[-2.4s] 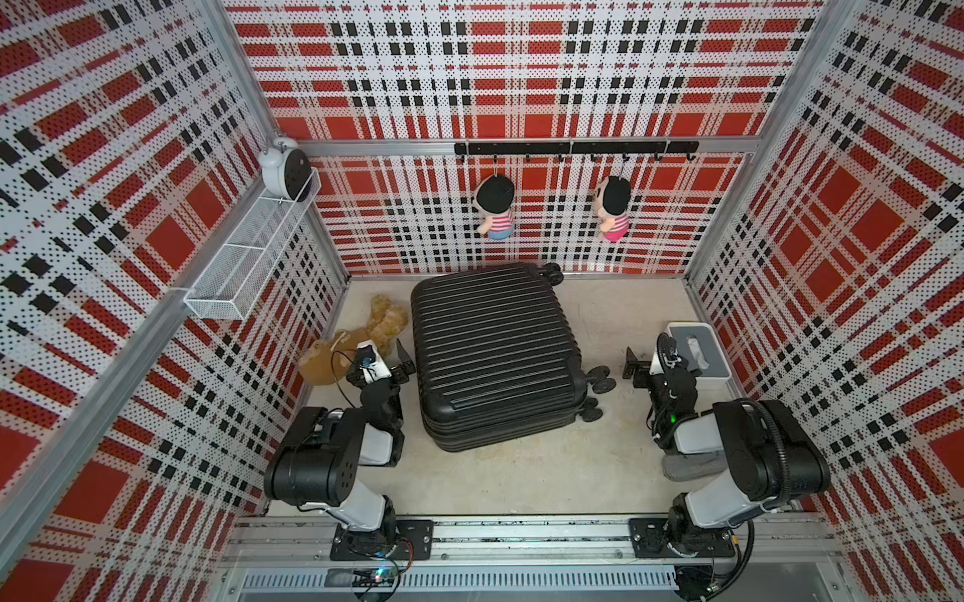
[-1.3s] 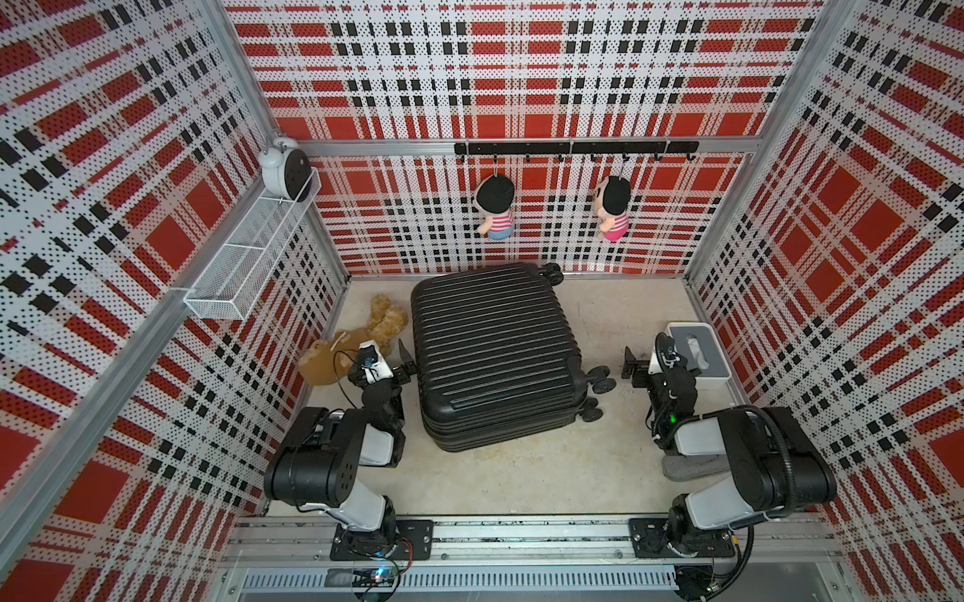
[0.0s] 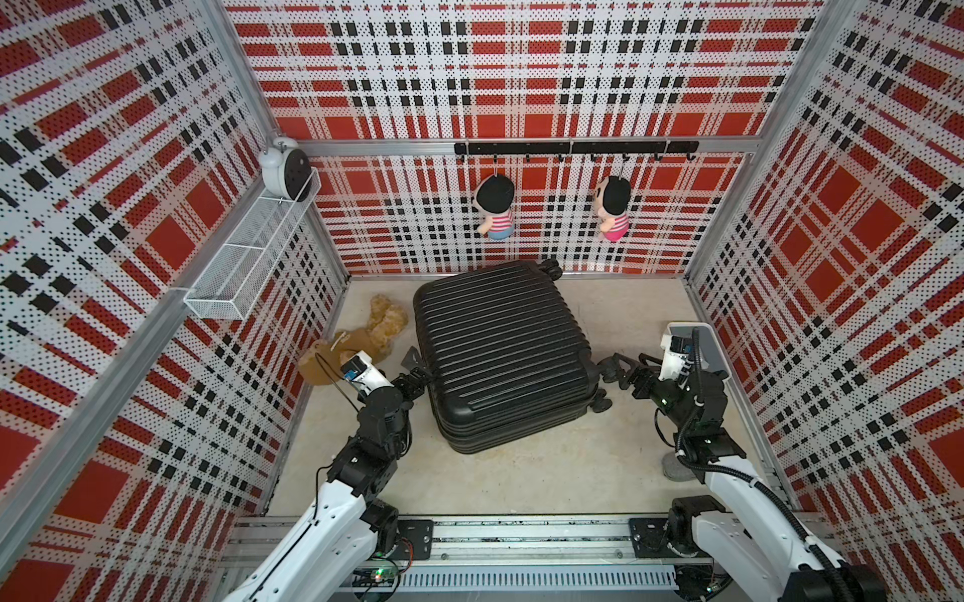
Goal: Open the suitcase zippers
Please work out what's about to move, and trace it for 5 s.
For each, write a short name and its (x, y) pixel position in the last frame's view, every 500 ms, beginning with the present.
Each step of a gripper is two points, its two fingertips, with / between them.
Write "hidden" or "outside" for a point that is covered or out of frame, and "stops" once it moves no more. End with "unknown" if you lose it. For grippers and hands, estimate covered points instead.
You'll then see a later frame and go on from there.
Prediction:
black hard-shell suitcase: (505, 355) (491, 358) (487, 358) (485, 358) (485, 358) (485, 346) stops
robot's left gripper: (382, 370)/(414, 349) (397, 377)/(421, 355) (396, 378)/(424, 355) (483, 380)/(523, 379) (530, 429)/(551, 438) (520, 408)/(539, 412) (521, 381)/(551, 388) (442, 341)/(479, 333) (406, 362)/(439, 345) (406, 365)/(437, 348) (407, 369)/(437, 352)
robot's right gripper: (615, 356)/(641, 357) (585, 373)/(600, 367) (583, 367)/(602, 363) (598, 383)/(620, 385) (597, 393)/(613, 392) (582, 404)/(596, 397) (574, 396)/(584, 389) (567, 380)/(576, 372) (565, 380)/(574, 373) (565, 377)/(567, 375) (566, 387)/(568, 386)

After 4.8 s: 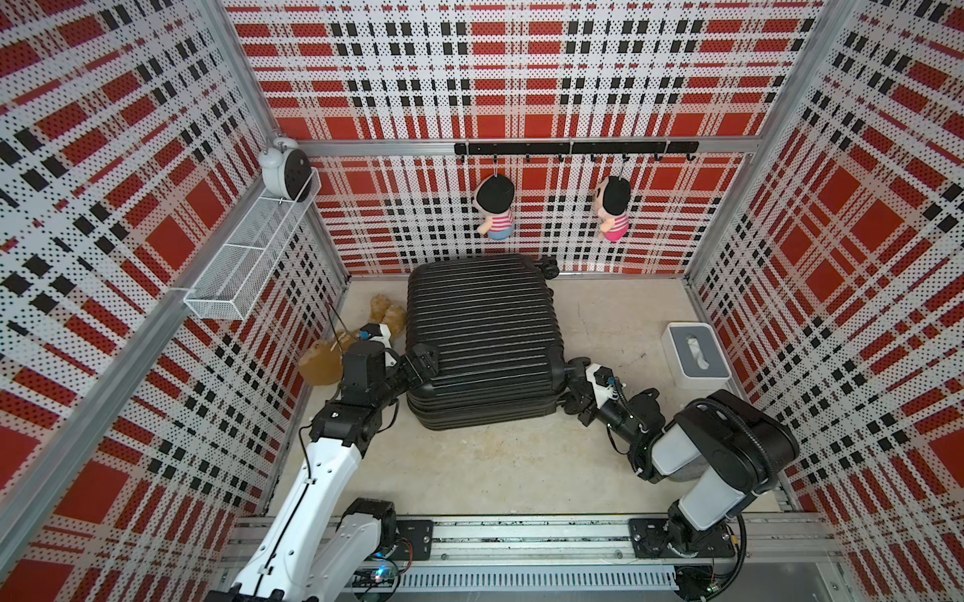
black hard-shell suitcase: (485, 342) (488, 342) (494, 342) (512, 342) (515, 342) (515, 342) (518, 340) (512, 341) (505, 337) stops
robot's left gripper: (406, 367)/(437, 350) (407, 370)/(437, 351) (418, 370)/(448, 352) (441, 379)/(470, 364) (405, 367)/(417, 352) (426, 368)/(434, 353) (442, 348)/(443, 344) (441, 362)/(442, 358) (450, 387)/(453, 383) stops
robot's right gripper: (566, 381)/(568, 379) (564, 396)/(566, 394) (549, 412)/(550, 410) (531, 415)/(532, 413) (533, 414)/(534, 412) (533, 415)/(535, 413) (536, 414)/(537, 412) (549, 405)/(550, 404) (569, 367)/(571, 366) (564, 382)/(565, 381) (550, 408)/(551, 406)

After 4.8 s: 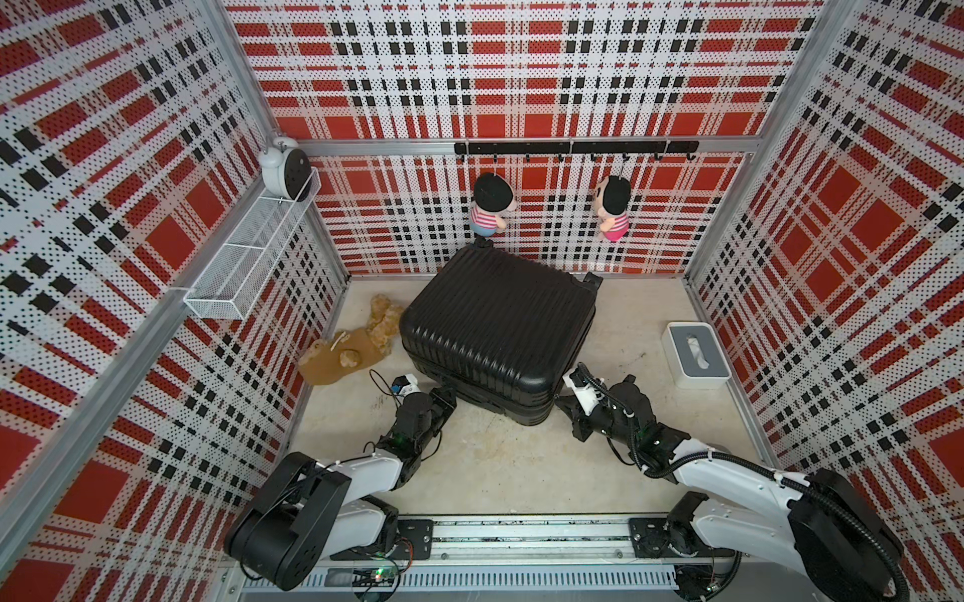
black hard-shell suitcase: (500, 331) (499, 334) (508, 336) (511, 334) (517, 328) (517, 328) (517, 328) (537, 333) (553, 336) stops
robot's left gripper: (452, 392)/(455, 388) (444, 389)/(447, 386) (451, 389)/(453, 386) (482, 409)/(483, 409) (448, 396)/(472, 380) (393, 328)/(420, 306) (420, 297)/(442, 283) (452, 317)/(476, 309) (448, 339)/(472, 327) (470, 314)/(491, 305) (471, 315)/(494, 307)
robot's right gripper: (555, 402)/(557, 400) (537, 414)/(538, 412) (530, 428)/(531, 426) (526, 421)/(527, 419) (553, 410)/(554, 409) (552, 410)/(554, 409) (554, 411)/(556, 409) (597, 413)/(599, 412) (605, 414)/(607, 413) (590, 415)/(592, 414) (553, 411)/(555, 410)

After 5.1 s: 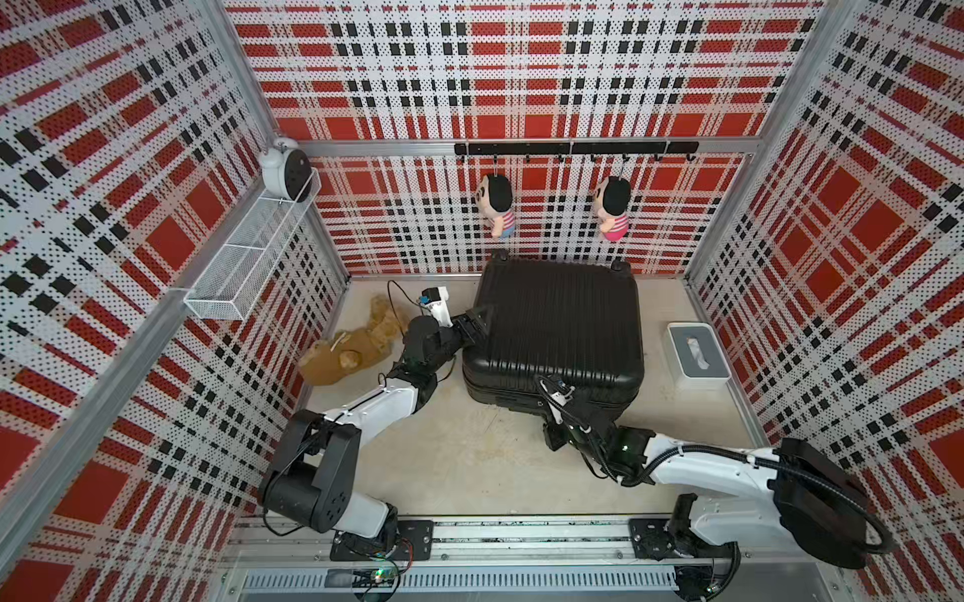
black hard-shell suitcase: (556, 337) (560, 342) (562, 343) (562, 343) (562, 343) (570, 340) (579, 335) stops
robot's left gripper: (472, 317)/(495, 309) (461, 350)/(481, 340) (450, 360)/(463, 344) (473, 351)/(478, 341) (478, 340)/(479, 339) (469, 356)/(470, 355) (492, 371)/(492, 370) (473, 325)/(478, 315) (479, 305)/(482, 292) (488, 305)/(491, 292) (488, 301)/(489, 296)
robot's right gripper: (539, 410)/(541, 409) (531, 416)/(532, 414) (533, 419)/(535, 418) (531, 419)/(532, 417) (531, 418)/(533, 417) (546, 414)/(548, 413) (580, 402)/(582, 402) stops

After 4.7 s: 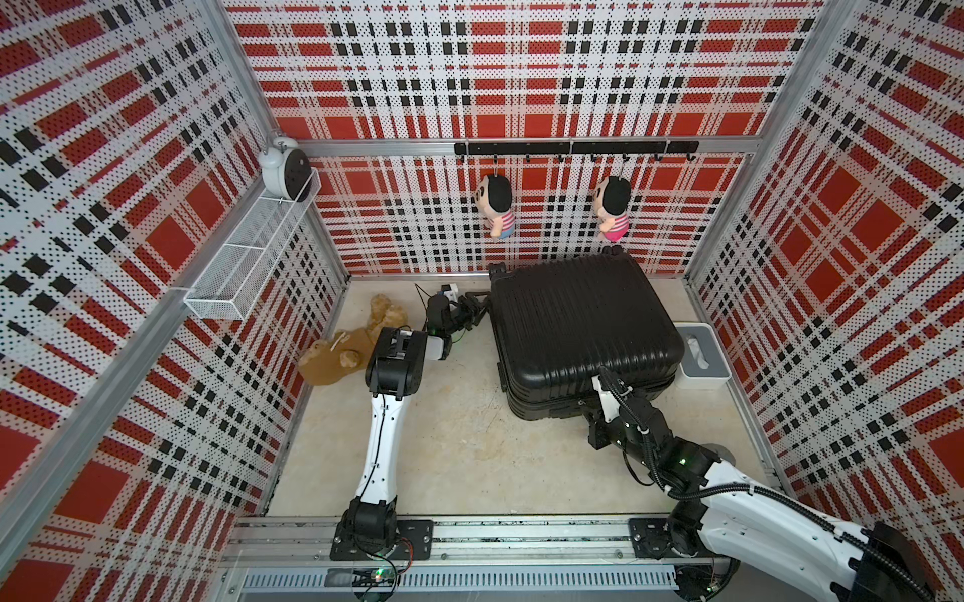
black hard-shell suitcase: (583, 334) (583, 334) (576, 335) (563, 336) (547, 334) (541, 332) stops
brown plush bear: (352, 346) (352, 346) (351, 346) (344, 351) (335, 361) stops
robot's left gripper: (489, 304)/(492, 293) (489, 299)/(489, 296) (479, 306)/(480, 303) (455, 325)/(455, 322) (438, 344)/(439, 340) (437, 352)/(438, 349) (439, 352)/(439, 349) (440, 352)/(441, 349) (436, 350)/(437, 347) (435, 355)/(436, 352) (440, 366)/(441, 363)
robot's right gripper: (583, 406)/(585, 406) (583, 407)/(585, 406) (584, 408)/(586, 407) (587, 406)/(589, 405) (592, 390)/(595, 390) (591, 386)/(593, 386) (585, 401)/(587, 400) (577, 410)/(579, 409) (562, 416)/(563, 414) (567, 414)/(569, 413) (585, 409)/(588, 408)

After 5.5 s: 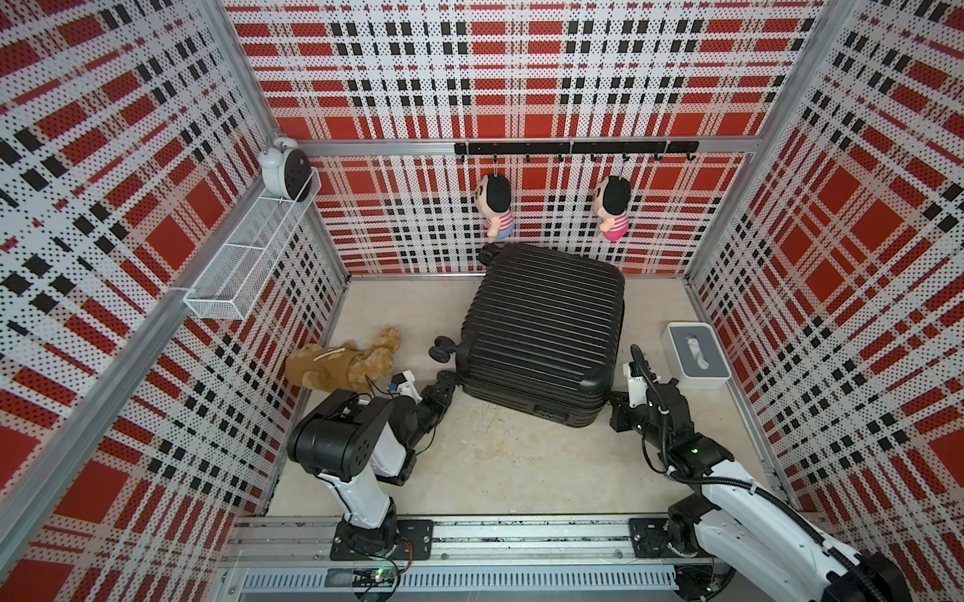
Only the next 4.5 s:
black hard-shell suitcase: (541, 331) (540, 329) (539, 328) (539, 328) (539, 331) (538, 339) (536, 341) (525, 332) (518, 327) (525, 324)
robot's left gripper: (453, 385)/(454, 383) (471, 409)/(477, 398) (436, 378)/(448, 364) (435, 356)/(446, 336) (447, 359)/(453, 346) (442, 360)/(448, 346) (398, 352)/(419, 331) (500, 371)/(530, 370) (552, 391)/(582, 392) (557, 386)/(583, 382)
robot's right gripper: (608, 394)/(610, 394) (612, 380)/(614, 380) (612, 379)/(614, 379) (612, 379)/(614, 379) (613, 384)/(615, 384) (609, 400)/(611, 400) (606, 403)/(608, 402) (598, 386)/(599, 386) (591, 370)/(592, 370) (596, 380)/(597, 380)

